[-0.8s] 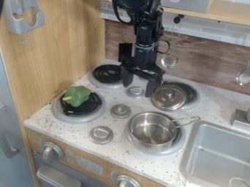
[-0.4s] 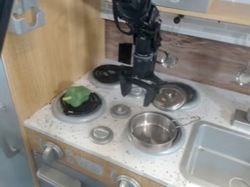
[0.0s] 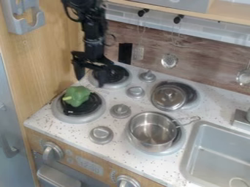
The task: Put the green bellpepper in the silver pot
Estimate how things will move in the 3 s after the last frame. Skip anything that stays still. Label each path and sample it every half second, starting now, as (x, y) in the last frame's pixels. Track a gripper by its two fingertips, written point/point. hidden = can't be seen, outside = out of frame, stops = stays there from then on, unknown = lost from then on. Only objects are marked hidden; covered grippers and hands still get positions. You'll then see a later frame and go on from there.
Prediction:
green bell pepper: (77, 96) (77, 96) (76, 96) (84, 89) (121, 94) (138, 108) (148, 116)
black robot gripper: (79, 80)/(101, 87) (71, 83)/(92, 90) (68, 92)/(88, 99) (76, 87)/(95, 93) (114, 91)/(134, 99) (131, 105)/(150, 114) (141, 113)/(161, 123)

